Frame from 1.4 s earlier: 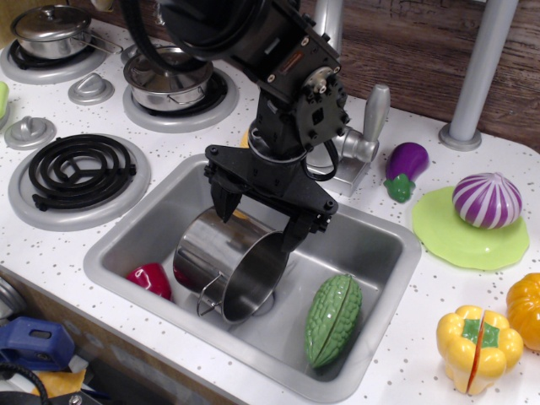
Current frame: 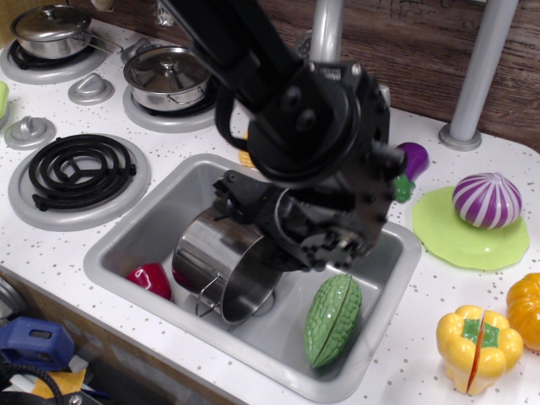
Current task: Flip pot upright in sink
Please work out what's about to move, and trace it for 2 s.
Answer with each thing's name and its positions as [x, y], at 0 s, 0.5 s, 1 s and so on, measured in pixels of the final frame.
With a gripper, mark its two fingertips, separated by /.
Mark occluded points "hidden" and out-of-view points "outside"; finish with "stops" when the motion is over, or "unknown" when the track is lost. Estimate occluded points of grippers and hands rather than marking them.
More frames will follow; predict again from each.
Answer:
stainless steel pot: [229, 263] [222, 261] [215, 258] [225, 257] [247, 256]
black robot gripper: [216, 218]/[263, 258] [205, 220]/[242, 251] [195, 222]/[221, 244] [196, 224]/[217, 237] [206, 225]/[223, 231]

